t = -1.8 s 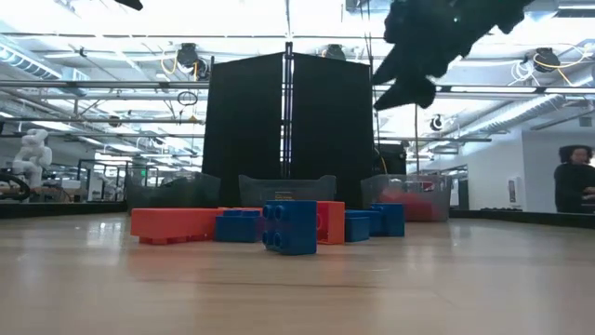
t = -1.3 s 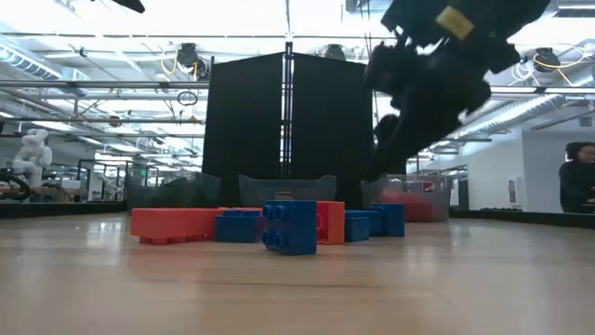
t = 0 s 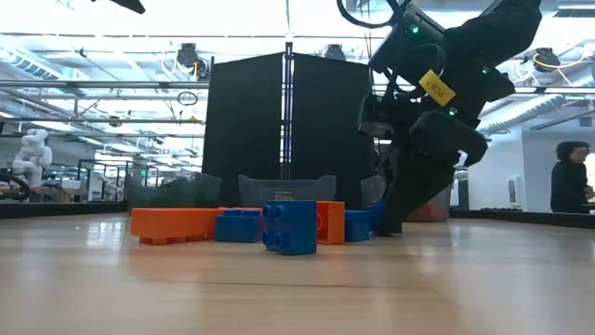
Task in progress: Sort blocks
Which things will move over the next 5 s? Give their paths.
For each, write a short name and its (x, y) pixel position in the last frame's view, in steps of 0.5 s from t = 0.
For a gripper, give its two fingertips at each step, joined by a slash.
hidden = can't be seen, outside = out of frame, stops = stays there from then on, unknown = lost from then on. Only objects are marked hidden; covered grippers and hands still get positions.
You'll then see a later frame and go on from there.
small blue block: (384, 219) (351, 162) (318, 104) (323, 134) hidden hidden hidden hidden hidden hidden hidden
robot's right gripper: (374, 242)/(371, 241) (352, 184)/(351, 187) (296, 106)/(300, 110) (311, 133)/(317, 134) (303, 175)/(309, 177) (301, 179)/(312, 183) (284, 96)/(290, 104) (327, 115)/(320, 125) (348, 190)/(324, 195) (356, 234)/(326, 226) (339, 255)/(317, 243)

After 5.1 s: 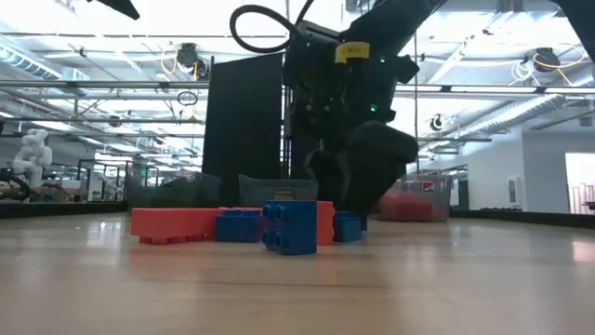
blue block: (347, 221) (346, 221) (333, 197) (316, 156) (304, 130) (311, 164) (314, 182) hidden hidden hidden hidden
robot's left gripper: (138, 19)/(138, 19) (138, 19)/(138, 19) (138, 19)/(138, 19) (138, 19)/(138, 19) (138, 19)/(138, 19) (138, 19)/(138, 19) (139, 45)/(139, 45) stops
robot's right gripper: (340, 256)/(320, 245) (340, 256)/(328, 247) (332, 216)/(319, 212) (302, 155)/(295, 153) (296, 132)/(301, 129) (301, 170)/(305, 169) (312, 187)/(315, 185) (315, 188)/(318, 186) (321, 180)/(324, 180) (292, 72)/(286, 92) (258, 132)/(245, 143)

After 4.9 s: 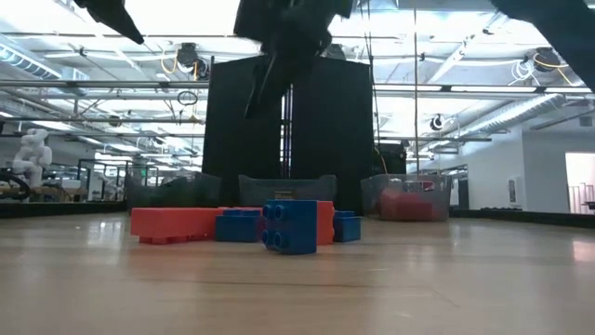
red-orange block: (238, 221) (238, 221) (238, 221) hidden hidden (234, 174) (267, 144) (324, 125) (368, 133) (385, 155) (393, 178)
robot's left gripper: (141, 42)/(141, 42) (140, 41)/(140, 41) (136, 40)/(136, 40) (131, 38)/(131, 38) stops
robot's right gripper: (260, 112)/(248, 124) (252, 177)/(237, 186) (236, 195)/(231, 201) (220, 213)/(221, 216) (231, 248)/(232, 241) (232, 236)/(231, 231) (249, 147)/(250, 149) (316, 130)/(316, 132) (365, 133)/(367, 137) (390, 164)/(391, 169) (399, 198)/(401, 195)

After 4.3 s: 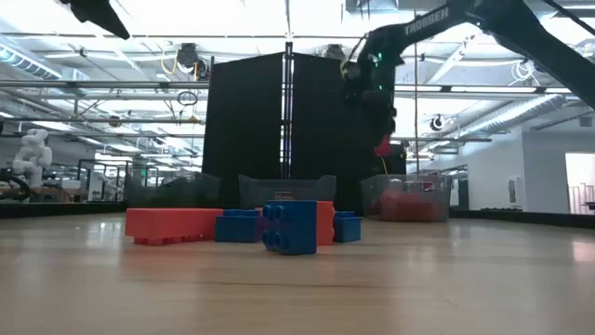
red-orange block: (382, 146) (390, 169) (398, 192) hidden hidden hidden hidden hidden hidden hidden hidden
long red-orange block: hidden hidden hidden hidden hidden hidden hidden (304, 128) (335, 150) (387, 189) hidden
robot's right gripper: (375, 149)/(378, 156) (395, 182)/(396, 180) (403, 204)/(408, 199) (349, 123)/(356, 132) (280, 124)/(307, 138) (249, 210)/(297, 220) (265, 237)/(291, 240) (270, 185)/(282, 187) (361, 135)/(367, 133) (389, 188)/(398, 187) (369, 181)/(388, 181)

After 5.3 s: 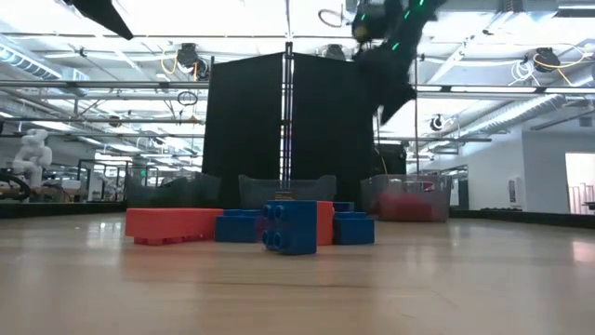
red-orange block: hidden hidden hidden hidden hidden hidden hidden hidden (486, 206) (366, 162) (366, 147)
clear bin of red-orange blocks: (406, 198) (406, 198) (406, 198) (406, 198) (406, 198) (406, 198) (406, 198) (406, 198) (406, 198) (403, 192) (445, 200)
robot's right gripper: (365, 125)/(377, 131) (533, 152)/(526, 150) outside outside outside outside outside outside (503, 221)/(495, 218) (372, 176)/(377, 174) (367, 158)/(371, 157)

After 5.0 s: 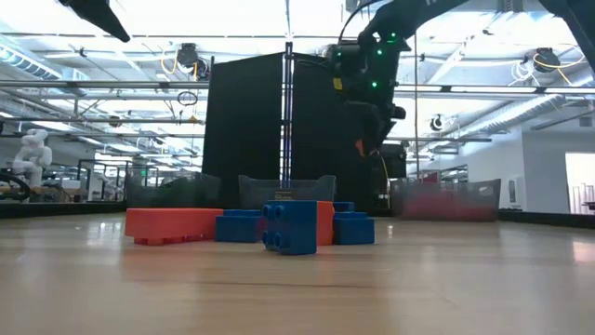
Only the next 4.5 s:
red-orange block: (366, 147) (405, 155) (416, 174) (419, 198) hidden hidden hidden hidden hidden hidden
robot's right gripper: (367, 158)/(371, 157) (401, 165)/(407, 164) (410, 177)/(422, 175) (407, 172)/(422, 168) (324, 99)/(328, 111) (316, 130)/(319, 143) (320, 205)/(326, 214) (314, 205)/(323, 211) (322, 190)/(331, 194) (312, 199)/(322, 203)

